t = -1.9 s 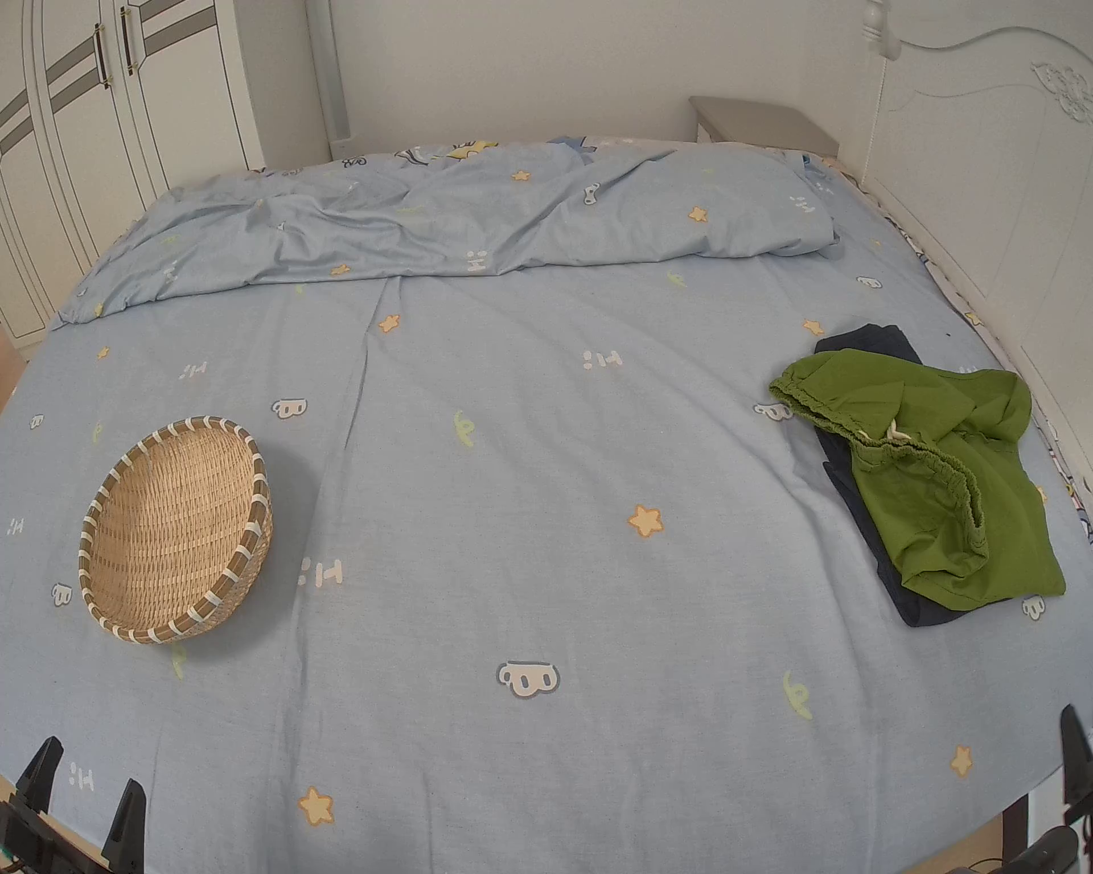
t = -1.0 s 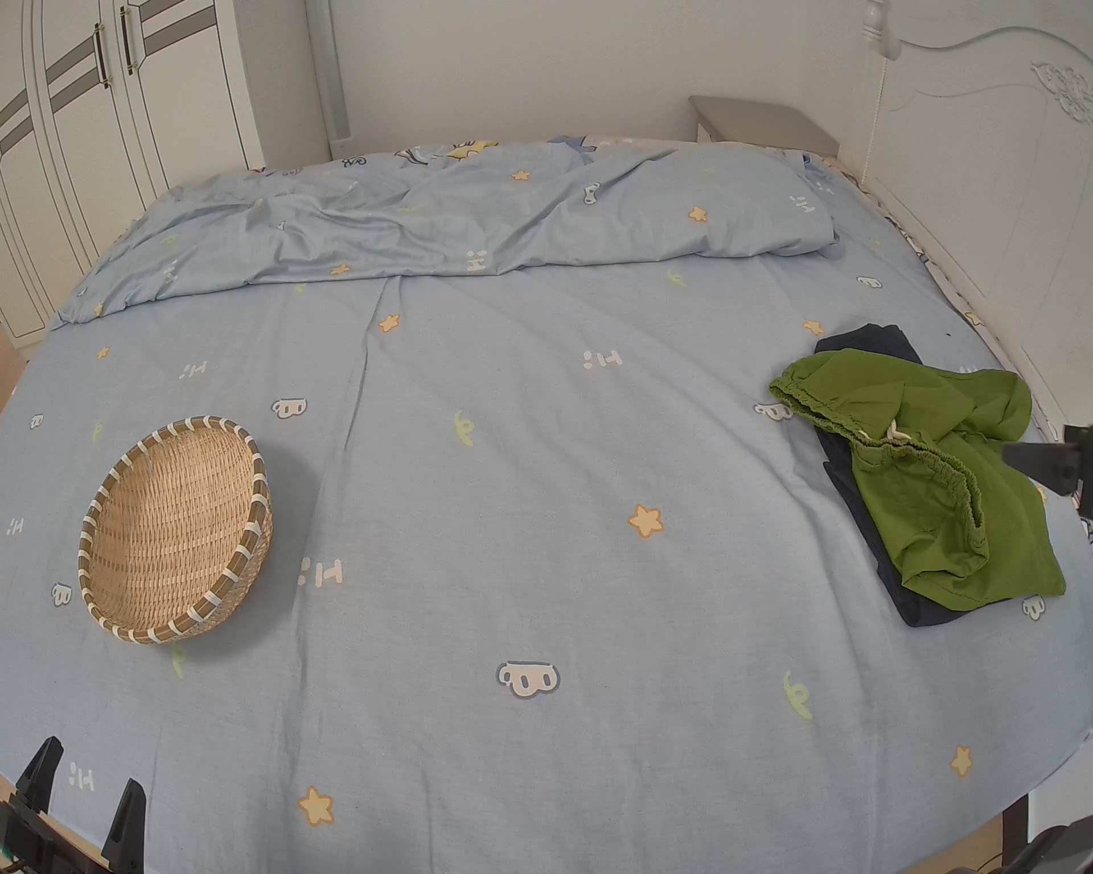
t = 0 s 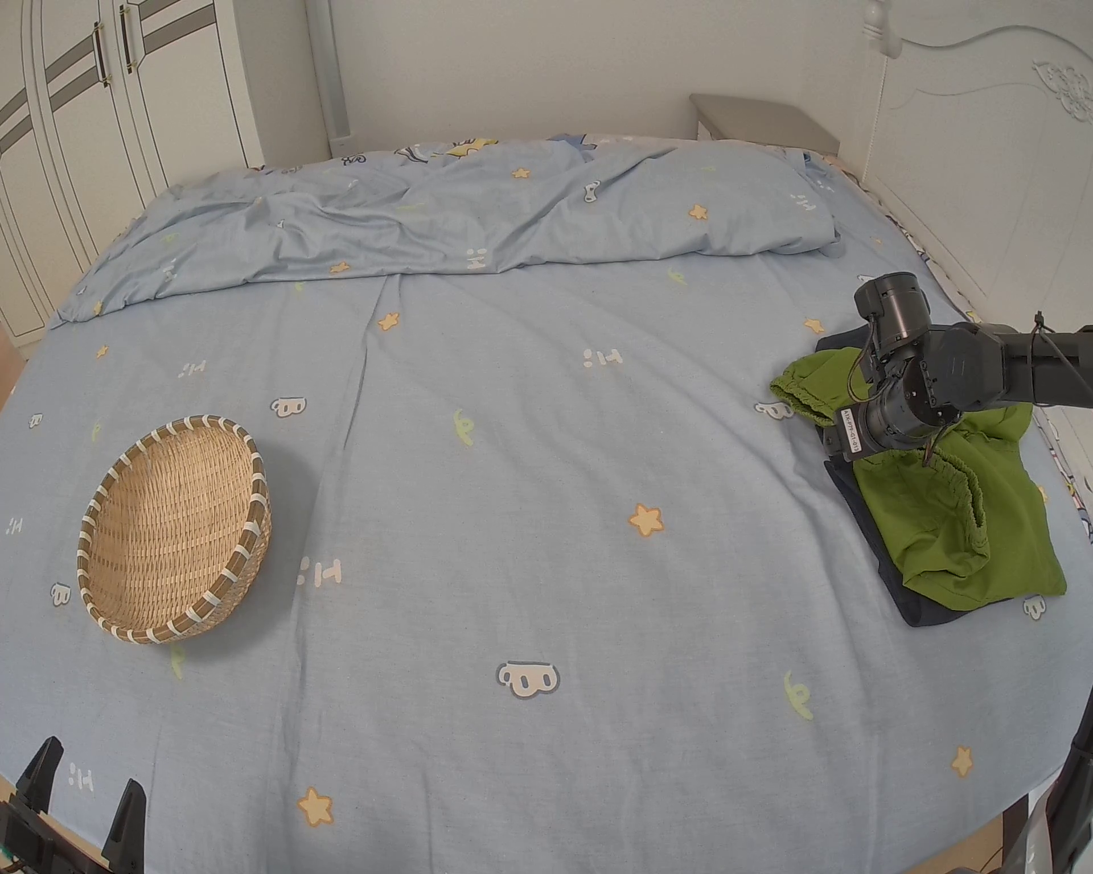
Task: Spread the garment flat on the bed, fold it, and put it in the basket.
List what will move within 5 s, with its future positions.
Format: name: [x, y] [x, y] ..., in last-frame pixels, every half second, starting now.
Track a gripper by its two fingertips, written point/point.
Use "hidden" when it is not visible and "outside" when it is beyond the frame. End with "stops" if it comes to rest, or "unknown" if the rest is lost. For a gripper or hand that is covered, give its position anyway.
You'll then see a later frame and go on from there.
green drawstring shorts: [936, 473] [936, 475] [936, 478] [913, 495] [858, 534] [782, 569] [697, 597] [687, 594] stops
robot's left gripper: [53, 734]/[130, 778] [54, 734]/[130, 778] [53, 734]/[130, 778] [54, 734]/[130, 778] [54, 734]/[130, 778] [54, 734]/[130, 778] [54, 734]/[130, 779] [51, 732]/[128, 777] [24, 672]/[86, 758] [205, 642]/[259, 707] [404, 677]/[452, 734]
robot's right gripper: [825, 450]/[895, 426] [821, 454]/[885, 432] [851, 445]/[859, 442] [827, 466]/[836, 465] [756, 484]/[767, 486] [574, 502]/[588, 507] [469, 517]/[486, 523] [449, 551]/[565, 581] [577, 381]/[684, 455] [720, 359]/[793, 436] [800, 408]/[851, 467]

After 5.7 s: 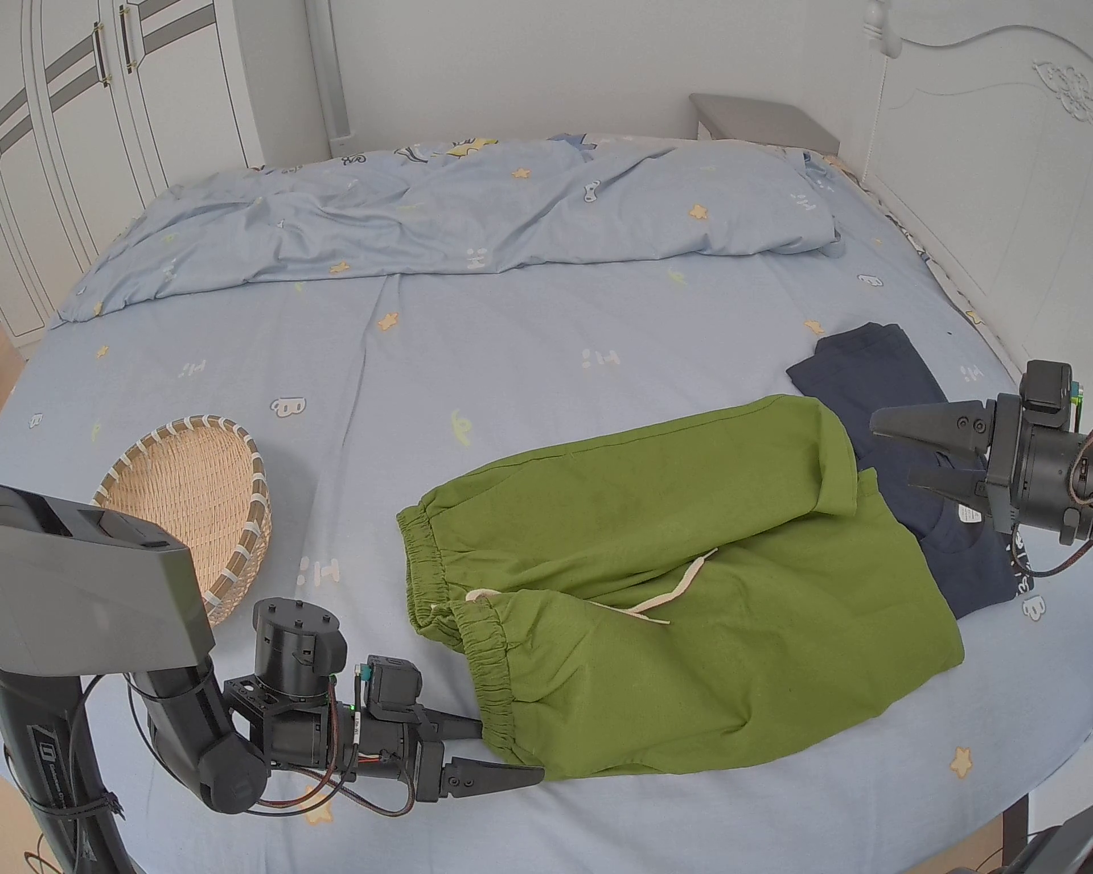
green drawstring shorts: [683, 592] [683, 592] [683, 592] [683, 594] [670, 603] [632, 623] [599, 634] [594, 635] [593, 635] [590, 639] [586, 644]
robot's left gripper: [487, 722]/[529, 764] [452, 691]/[494, 730] [484, 688]/[526, 731] [507, 724]/[510, 728] [465, 724]/[467, 725] [343, 730]/[345, 728] [297, 731]/[299, 730] stops
robot's right gripper: [869, 425]/[906, 474] [866, 433]/[903, 481] [865, 435]/[902, 482] [864, 437]/[901, 484] [859, 443]/[898, 489] [840, 536]/[880, 563] [865, 682]/[906, 684] [841, 743]/[880, 747] [821, 753]/[857, 760] [814, 757]/[842, 769] [833, 757]/[835, 758]

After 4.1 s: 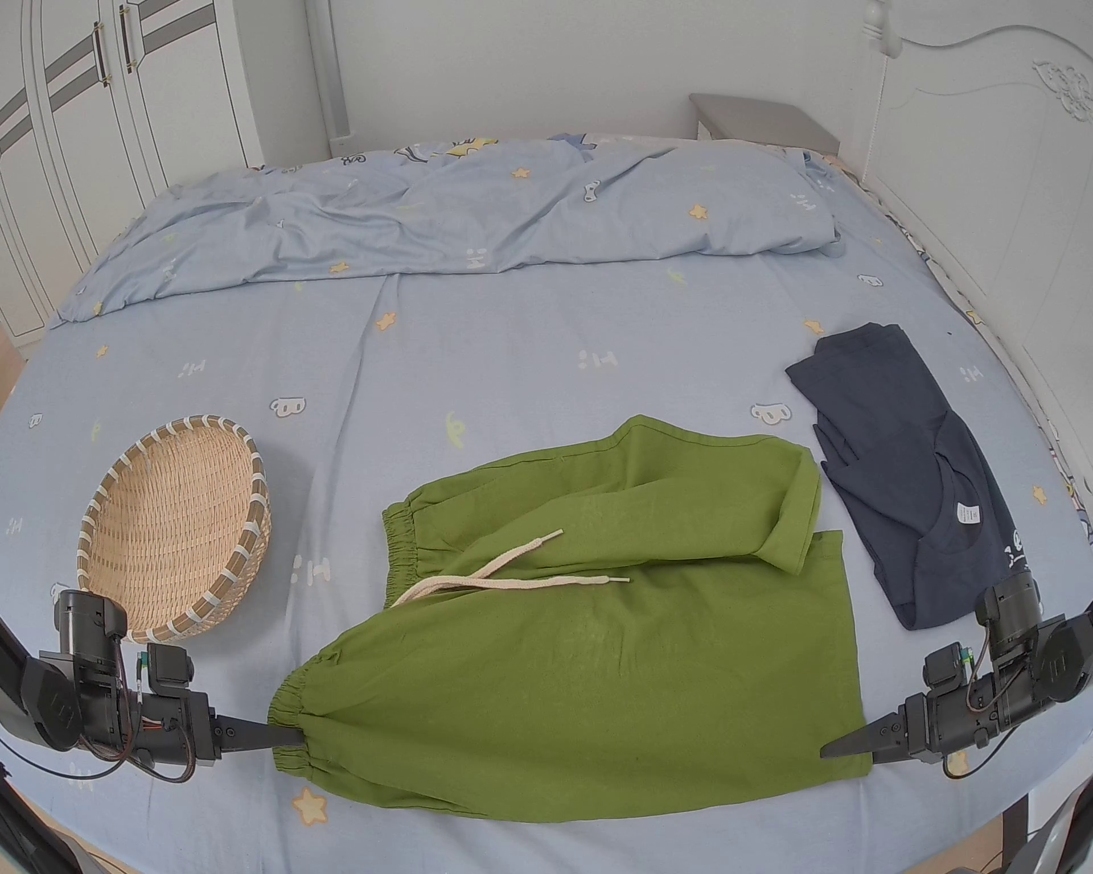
green drawstring shorts: [593, 635] [589, 640] [585, 645] [581, 654] [578, 677] stops
robot's left gripper: [292, 731]/[294, 730] [293, 731]/[295, 730] [288, 730]/[290, 729] [273, 772]/[275, 770] [269, 794]/[272, 793] [261, 811]/[287, 803] [231, 785]/[261, 770] [227, 593]/[258, 567] [337, 520]/[374, 484] [352, 537]/[389, 503] [362, 533]/[396, 503]
robot's right gripper: [818, 755]/[851, 762] [816, 755]/[842, 768] [835, 758]/[837, 759] [832, 795]/[835, 795] [828, 832]/[831, 832] [817, 832]/[842, 828] [837, 777]/[871, 769] [875, 558]/[904, 561] [850, 473]/[880, 483] [836, 484]/[868, 494] [832, 487]/[865, 497]

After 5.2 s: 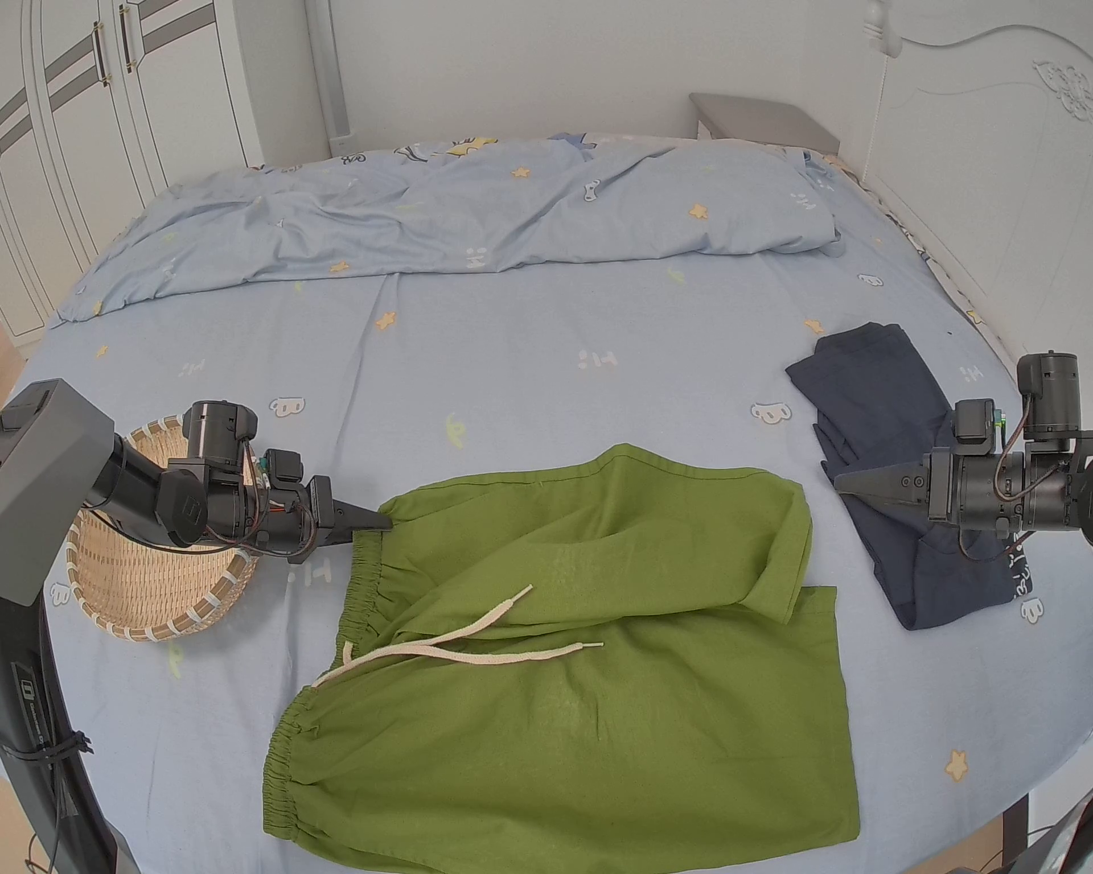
green drawstring shorts: [581, 678] [574, 673] [569, 671] [569, 671] [569, 669] [567, 651] [564, 623] [564, 613] [562, 616] stops
robot's left gripper: [374, 527]/[383, 518] [357, 513]/[361, 509] [345, 503]/[349, 499] [344, 502]/[348, 498] [343, 501]/[347, 497] [341, 495]/[346, 491] [324, 453]/[328, 448] [313, 433]/[317, 428] [314, 416]/[318, 412] [312, 421]/[318, 415] [299, 429]/[337, 396]
robot's right gripper: [832, 486]/[865, 496] [821, 485]/[855, 506] [778, 488]/[812, 526] [755, 478]/[787, 521] [771, 495]/[775, 502] [774, 463]/[777, 466] [776, 377]/[779, 380] [795, 377]/[799, 378] [769, 396]/[773, 397] [752, 419]/[756, 419] [731, 402]/[782, 414]

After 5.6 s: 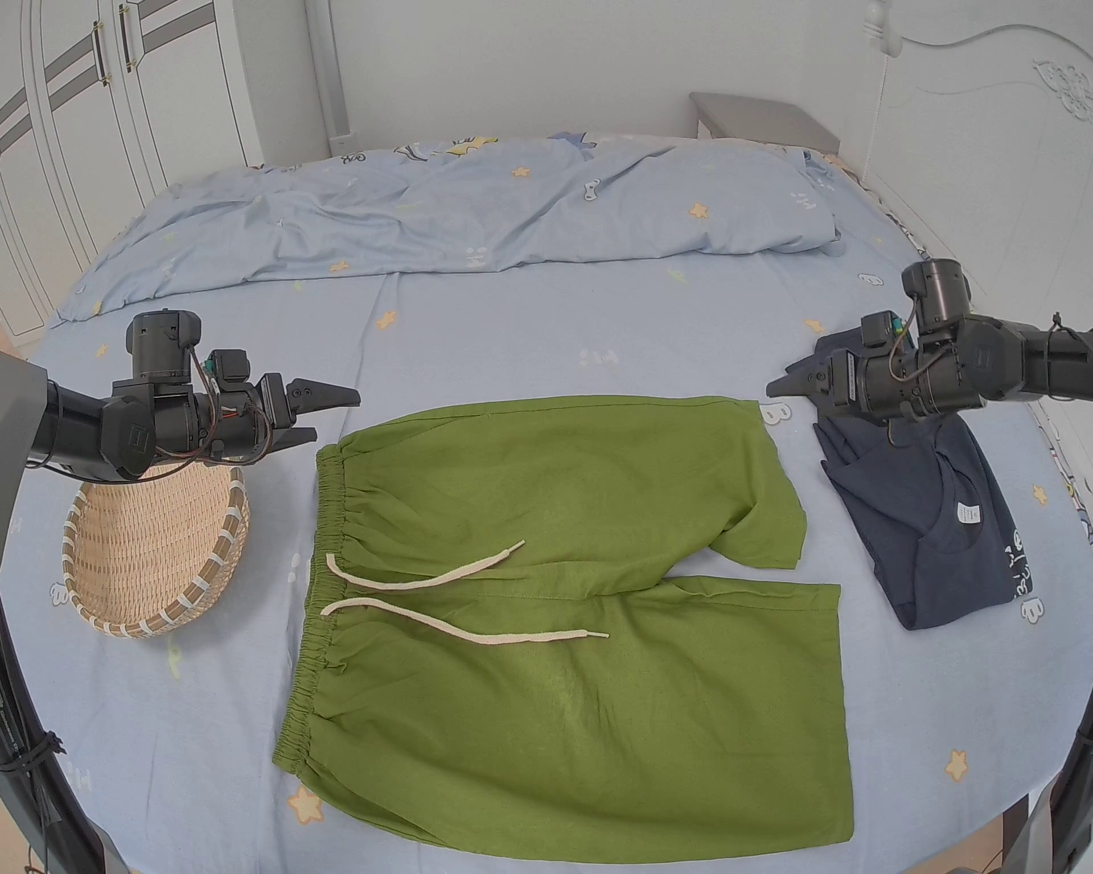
robot's left gripper: [309, 428]/[349, 394] [314, 431]/[354, 397] [316, 433]/[357, 399] [321, 437]/[362, 404] [320, 437]/[361, 404] [321, 438]/[362, 405] [321, 440]/[362, 407] [322, 446]/[363, 410] [298, 598]/[342, 563] [258, 757]/[299, 738] [279, 768]/[321, 749]
robot's right gripper: [766, 396]/[814, 412] [781, 509]/[815, 514] [760, 561]/[788, 554] [753, 551]/[781, 543] [774, 548]/[776, 548] [803, 572]/[805, 574] [829, 522]/[830, 523] [811, 521]/[839, 543] [849, 514]/[873, 539] [864, 601]/[885, 615] [867, 606]/[887, 615]

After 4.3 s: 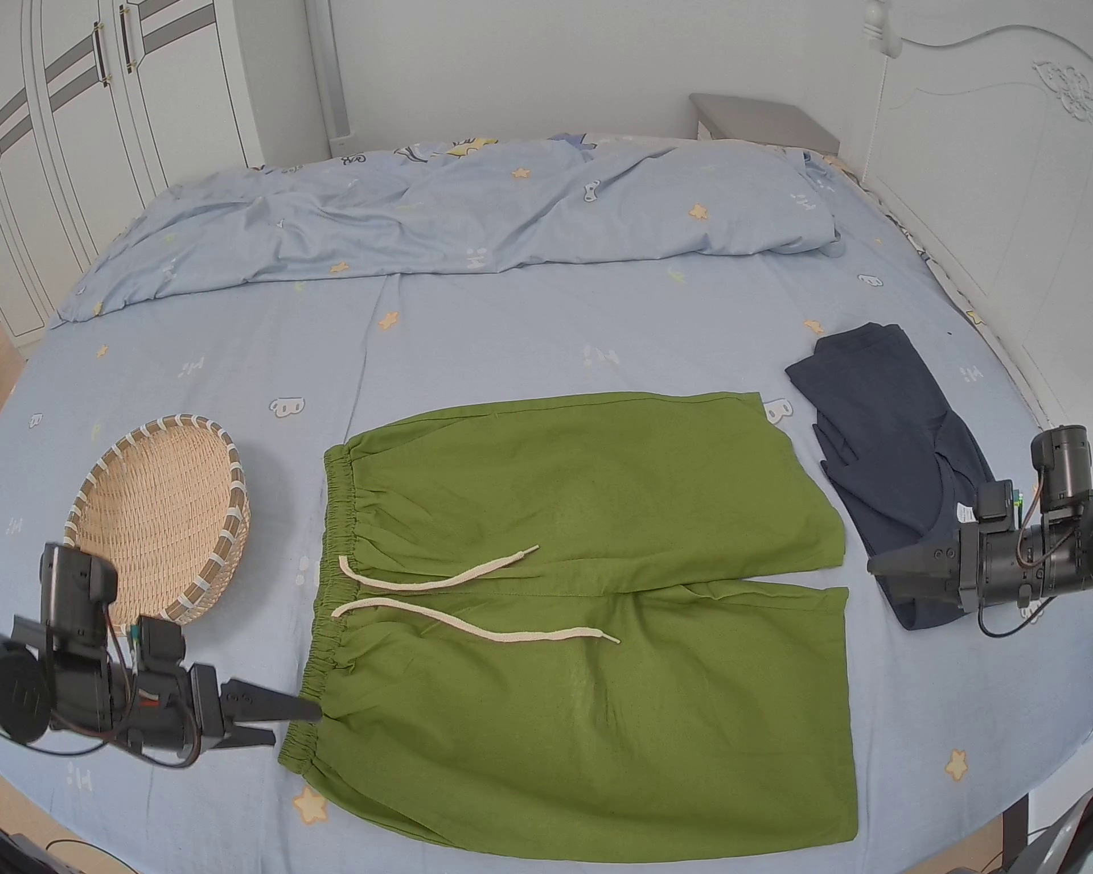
green drawstring shorts: [576, 625] [576, 625] [576, 625] [575, 625] [573, 628] [572, 630] [570, 632] [571, 632] [571, 635] [572, 638] [574, 598]
robot's left gripper: [270, 727]/[312, 702] [268, 767]/[310, 747] [290, 761]/[333, 743] [316, 748]/[320, 747] [305, 773]/[309, 771] [292, 754]/[296, 753] [294, 754]/[298, 752] [294, 753]/[298, 752] [294, 753]/[298, 752] [287, 763]/[292, 761] [284, 762]/[288, 759]
robot's right gripper: [866, 568]/[888, 589] [866, 607]/[886, 617] [869, 604]/[889, 613] [869, 608]/[889, 616] [856, 704]/[878, 706] [814, 841]/[849, 819] [804, 843]/[845, 823] [788, 830]/[826, 814] [803, 833]/[816, 829] [827, 832]/[830, 831] [838, 798]/[841, 798]

